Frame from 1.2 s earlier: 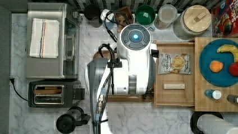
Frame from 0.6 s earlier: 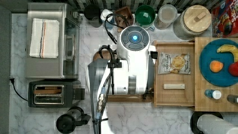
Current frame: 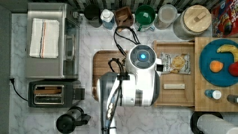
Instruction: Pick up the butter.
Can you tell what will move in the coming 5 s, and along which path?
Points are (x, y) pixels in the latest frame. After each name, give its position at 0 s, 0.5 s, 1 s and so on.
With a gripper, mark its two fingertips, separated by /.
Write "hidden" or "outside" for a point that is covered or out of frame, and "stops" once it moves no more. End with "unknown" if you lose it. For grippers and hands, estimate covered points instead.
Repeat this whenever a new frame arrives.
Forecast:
gripper: (134, 74)/(132, 71) (149, 80)/(147, 77) (165, 84)/(163, 82) (173, 83)/(170, 78) (182, 90)/(177, 77) (193, 90)/(192, 73) (183, 93)/(183, 77) (176, 97)/(176, 82) (175, 96)/(175, 86) (175, 92)/(175, 89) (175, 91)/(175, 88)

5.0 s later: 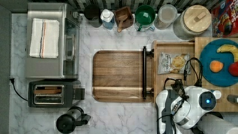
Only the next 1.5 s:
gripper: (175, 91)/(175, 88) (170, 96)/(170, 93) (179, 88)/(178, 85) (182, 82)/(183, 79)

